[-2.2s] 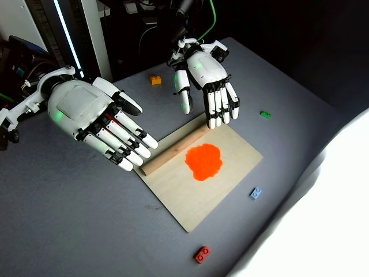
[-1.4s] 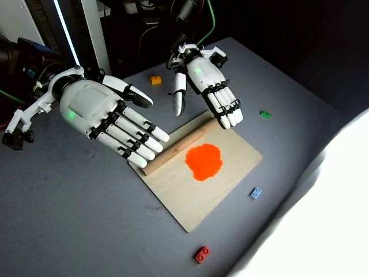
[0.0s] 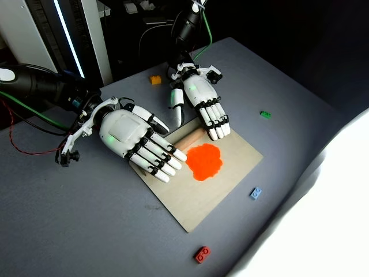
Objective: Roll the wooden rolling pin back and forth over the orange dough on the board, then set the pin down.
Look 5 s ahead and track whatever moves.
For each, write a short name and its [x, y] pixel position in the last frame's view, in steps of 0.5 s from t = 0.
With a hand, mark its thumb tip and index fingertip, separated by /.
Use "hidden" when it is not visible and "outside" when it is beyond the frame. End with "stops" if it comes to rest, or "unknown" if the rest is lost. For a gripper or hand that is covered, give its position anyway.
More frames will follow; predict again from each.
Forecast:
wooden rolling pin: [182, 145] [182, 145] [182, 145] [183, 146] [184, 148] [186, 150] [189, 153] [192, 156] [194, 158] [199, 162] [203, 165]
left robot hand: [167, 132]/[186, 159] [174, 133]/[193, 159] [179, 135]/[200, 159] [181, 137]/[201, 163] [182, 140]/[201, 166] [184, 143]/[203, 170] [187, 147]/[206, 175] [190, 149]/[209, 178] [192, 152]/[210, 183] [196, 159]/[214, 191] [196, 166]/[215, 197]
right robot hand: [179, 126]/[214, 139] [182, 129]/[217, 142] [184, 132]/[218, 144] [185, 134]/[219, 147] [186, 136]/[219, 149] [188, 138]/[221, 151] [187, 140]/[222, 154] [187, 142]/[223, 155] [188, 144]/[225, 158] [187, 146]/[226, 160] [190, 150]/[229, 163]

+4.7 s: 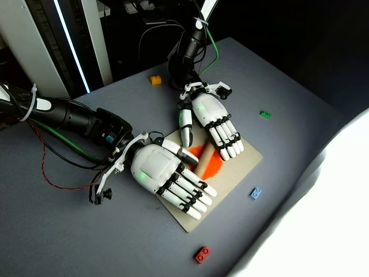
wooden rolling pin: [201, 165] [204, 166] [206, 165] [208, 165] [209, 165] [211, 167] [213, 169] [215, 170] [219, 171] [223, 172] [228, 174]
left robot hand: [197, 162]/[216, 194] [195, 168]/[215, 198] [195, 168]/[216, 198] [197, 167]/[217, 198] [198, 167]/[218, 198] [200, 166]/[221, 197] [202, 168]/[224, 200] [206, 172]/[228, 205] [206, 171]/[231, 204] [208, 172]/[233, 203] [210, 170]/[236, 201]
right robot hand: [187, 147]/[226, 160] [191, 152]/[232, 164] [200, 156]/[242, 167] [202, 158]/[244, 169] [203, 159]/[246, 170] [204, 162]/[248, 174] [206, 164]/[250, 177] [209, 165]/[252, 178] [212, 166]/[255, 179] [215, 168]/[258, 181] [218, 171]/[260, 184]

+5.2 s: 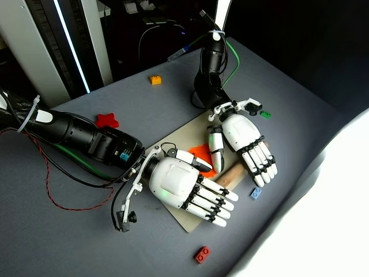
wooden rolling pin: [231, 175] [231, 174] [231, 174] [231, 174] [231, 173] [229, 173] [226, 172] [224, 171] [222, 169] [221, 168] [220, 166]
left robot hand: [211, 169]/[238, 199] [211, 169]/[238, 199] [216, 168]/[243, 199] [216, 164]/[238, 193] [218, 166]/[236, 195] [215, 166]/[234, 196] [211, 166]/[231, 195] [208, 163]/[228, 190] [208, 162]/[228, 189] [210, 161]/[229, 190] [207, 158]/[227, 186]
right robot hand: [219, 172]/[261, 186] [219, 173]/[261, 188] [218, 173]/[258, 188] [218, 172]/[255, 188] [221, 171]/[255, 187] [219, 169]/[254, 185] [217, 165]/[251, 182] [216, 163]/[250, 180] [213, 159]/[247, 177] [210, 156]/[244, 173] [207, 151]/[240, 170]

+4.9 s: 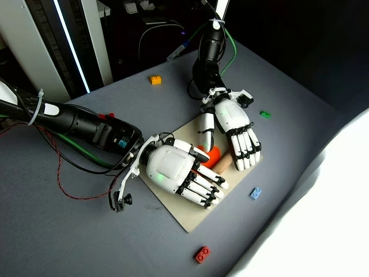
wooden rolling pin: [220, 167] [219, 164] [216, 162] [212, 159] [210, 157] [207, 155] [205, 154] [203, 152] [201, 150] [198, 148] [196, 146]
left robot hand: [208, 159]/[228, 187] [204, 155]/[223, 181] [203, 152]/[221, 179] [200, 149]/[219, 175] [198, 147]/[216, 173] [196, 146]/[214, 172] [194, 145]/[212, 170] [192, 143]/[209, 169] [189, 142]/[206, 167] [188, 141]/[205, 165] [186, 140]/[203, 164]
right robot hand: [208, 152]/[240, 170] [205, 149]/[239, 168] [204, 147]/[236, 166] [201, 143]/[234, 162] [200, 140]/[231, 159] [198, 137]/[229, 157] [196, 134]/[226, 154] [195, 132]/[225, 152] [194, 129]/[224, 149] [192, 127]/[222, 147] [190, 125]/[220, 144]

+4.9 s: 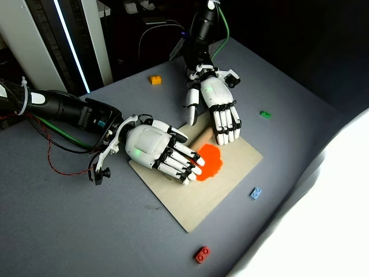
wooden rolling pin: [196, 146] [194, 145] [191, 144] [189, 144] [188, 143] [188, 143] [188, 143] [188, 144] [188, 144] [187, 141] [185, 137]
left robot hand: [187, 140]/[204, 164] [184, 139]/[201, 164] [183, 140]/[199, 164] [181, 139]/[197, 164] [178, 138]/[194, 162] [178, 137]/[194, 162] [179, 137]/[194, 162] [180, 138]/[195, 164] [183, 138]/[198, 164] [188, 138]/[205, 165] [192, 139]/[211, 171]
right robot hand: [191, 125]/[221, 144] [188, 123]/[217, 142] [185, 121]/[214, 140] [184, 120]/[212, 139] [183, 119]/[212, 139] [183, 119]/[212, 139] [182, 119]/[211, 139] [181, 121]/[210, 142] [181, 123]/[210, 145] [182, 125]/[213, 148] [183, 126]/[214, 152]

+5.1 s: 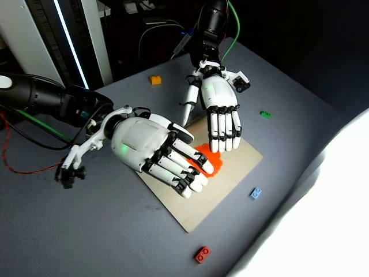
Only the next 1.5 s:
left robot hand: [193, 140]/[213, 173] [171, 151]/[190, 190] [139, 152]/[145, 187] [119, 153]/[118, 186]
right robot hand: [183, 126]/[214, 152] [178, 123]/[210, 158] [184, 112]/[208, 136] [188, 104]/[208, 123]

